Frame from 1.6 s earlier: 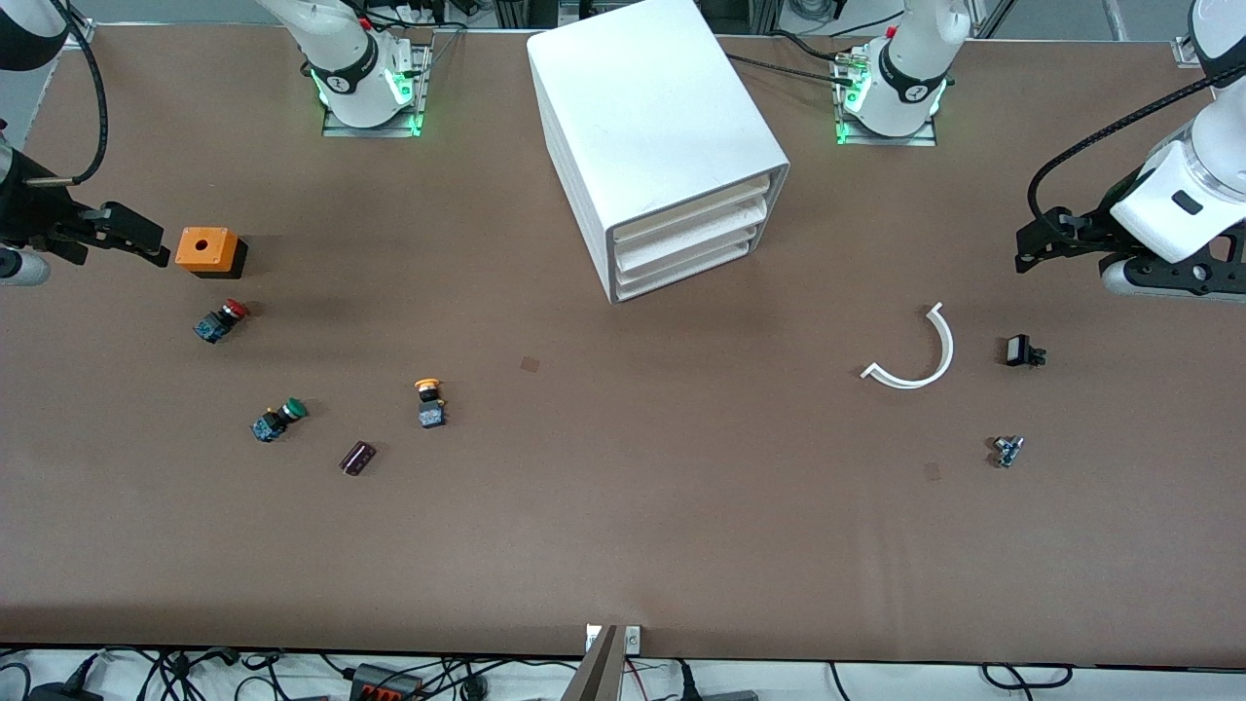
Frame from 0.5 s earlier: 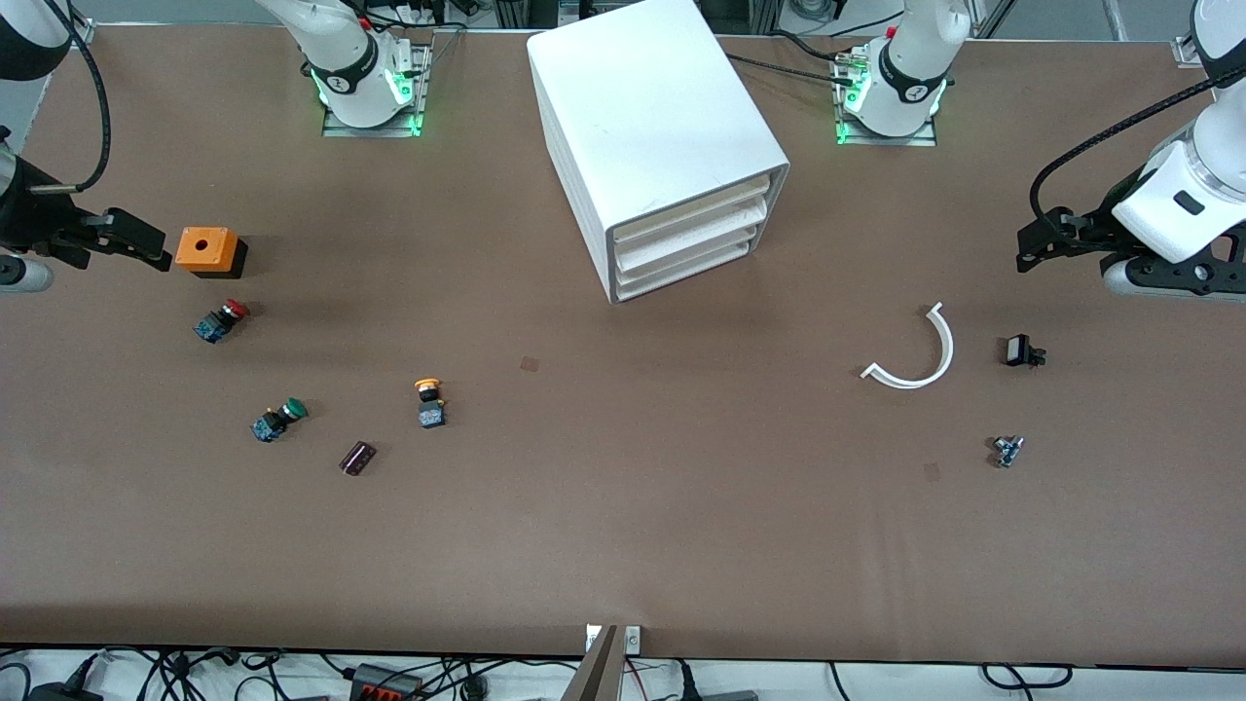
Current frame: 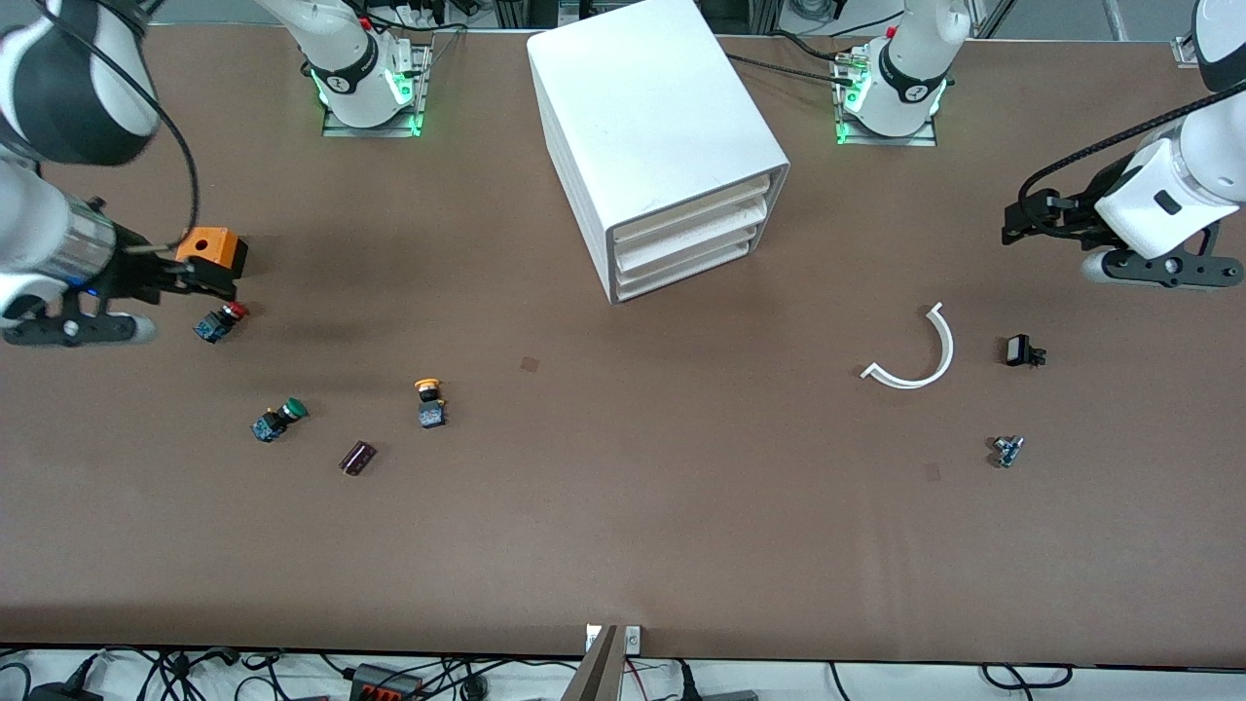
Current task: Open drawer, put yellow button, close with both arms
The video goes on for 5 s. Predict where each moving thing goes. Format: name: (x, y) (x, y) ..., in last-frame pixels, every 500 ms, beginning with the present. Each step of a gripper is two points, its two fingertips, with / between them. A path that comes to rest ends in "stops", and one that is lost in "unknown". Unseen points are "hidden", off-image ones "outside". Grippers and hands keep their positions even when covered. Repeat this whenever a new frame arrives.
white drawer: (691, 206) (691, 206) (691, 206) (691, 206) (691, 206) (691, 206) (691, 206) (691, 206) (696, 214) (705, 231) (711, 241)
robot's left gripper: (1005, 238)/(1078, 244) (912, 212)/(965, 225) (819, 241)/(849, 257) (753, 234)/(769, 259) (729, 206)/(736, 234) (721, 199)/(720, 218) (720, 194)/(719, 208) (719, 195)/(718, 202) (728, 207)/(727, 211) (748, 253)/(746, 258) (771, 272)/(766, 286)
robot's right gripper: (161, 298)/(231, 296) (244, 364)/(308, 356) (314, 392)/(372, 379) (375, 418)/(428, 404) (392, 420)/(442, 404) (401, 420)/(450, 403) (411, 417)/(450, 404) (421, 428)/(443, 421) (421, 433)/(446, 423) (520, 381)/(545, 366) (609, 320)/(635, 307)

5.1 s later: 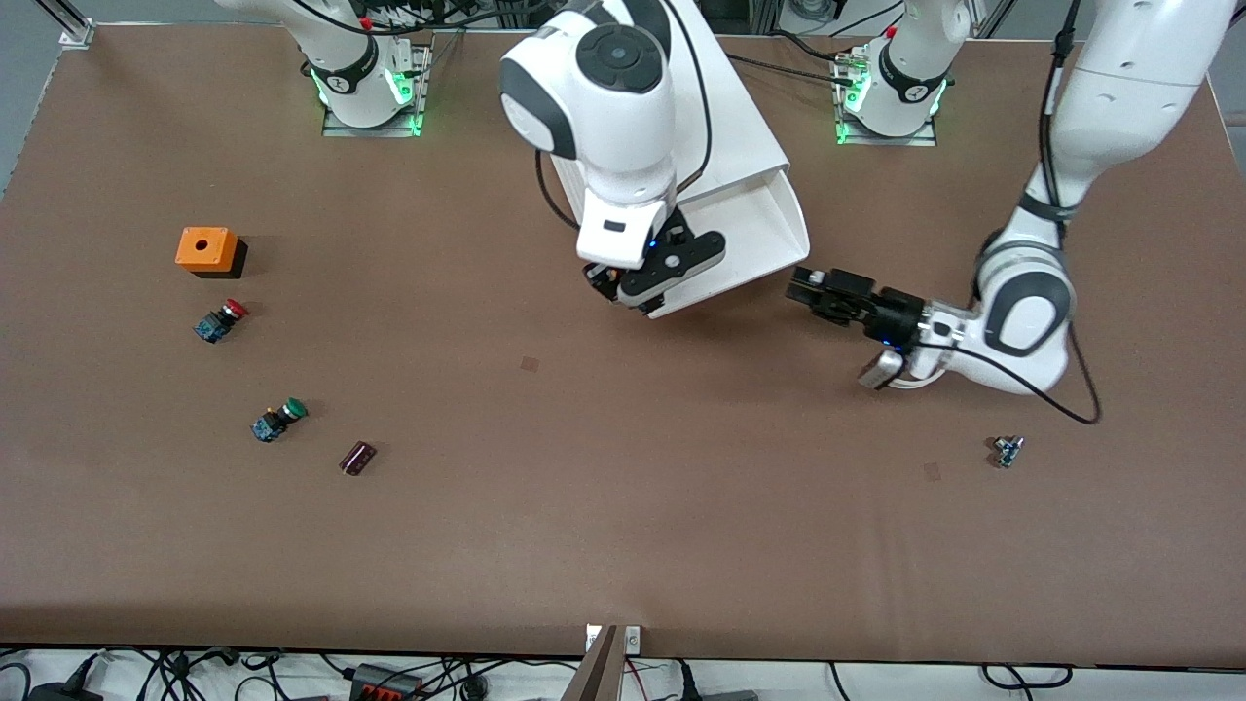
white drawer: (711, 241) (711, 241) (711, 241) (711, 241) (711, 241) (711, 241) (711, 241) (711, 241) (709, 238) (701, 226) (694, 214)
robot's left gripper: (791, 274)/(785, 289) (867, 280)/(882, 287) (890, 282)/(927, 280) (895, 289)/(945, 283) (898, 292)/(949, 285) (900, 299)/(951, 290) (882, 326)/(935, 309) (800, 320)/(855, 301) (731, 318)/(781, 294) (697, 294)/(747, 274) (675, 254)/(727, 237)
robot's right gripper: (630, 304)/(655, 291) (663, 282)/(689, 271) (692, 269)/(716, 259) (701, 259)/(724, 250) (697, 261)/(726, 250) (691, 262)/(751, 243) (575, 362)/(645, 351) (342, 450)/(413, 446) (225, 422)/(300, 423) (120, 381)/(195, 392) (47, 323)/(127, 331)

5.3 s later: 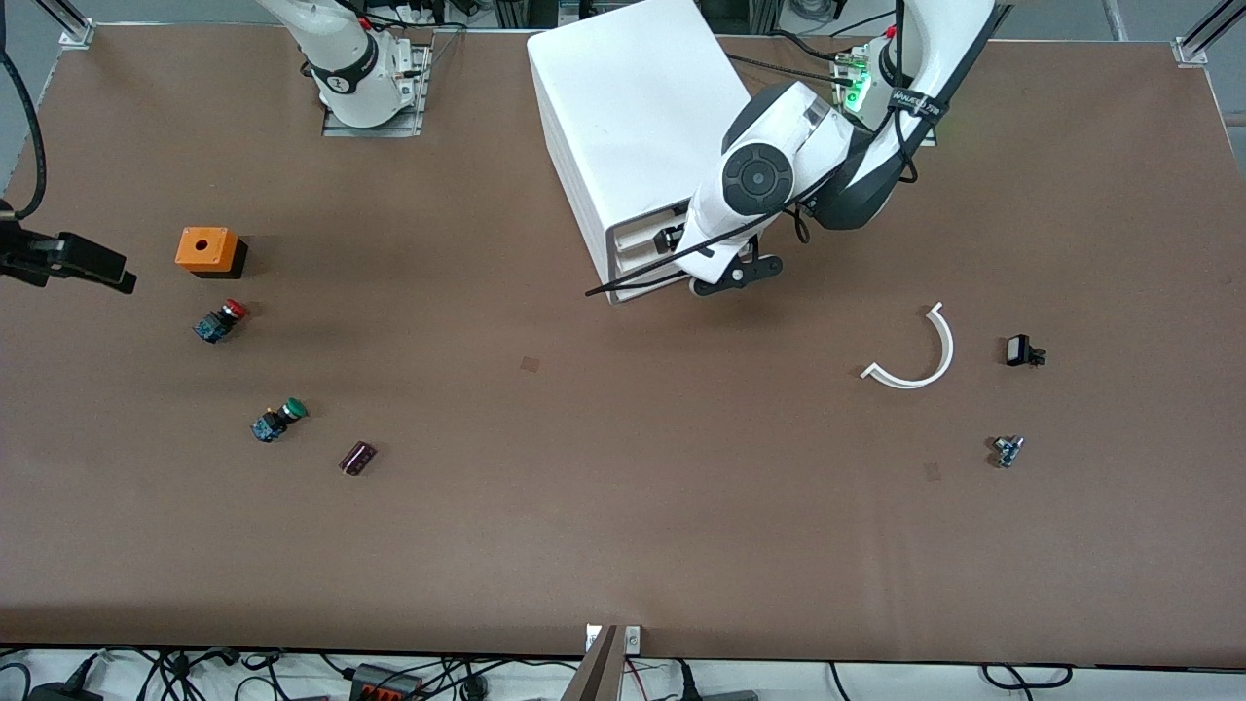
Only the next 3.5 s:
robot's left gripper: (672, 243)/(724, 228) (670, 237)/(723, 222) (712, 259)/(768, 241) (857, 285)/(922, 283) (1001, 292)/(1072, 306) (1038, 257)/(1118, 272) stops
robot's right gripper: (50, 278)/(130, 284) (82, 230)/(158, 233) (94, 225)/(169, 228) (92, 229)/(166, 232) stops

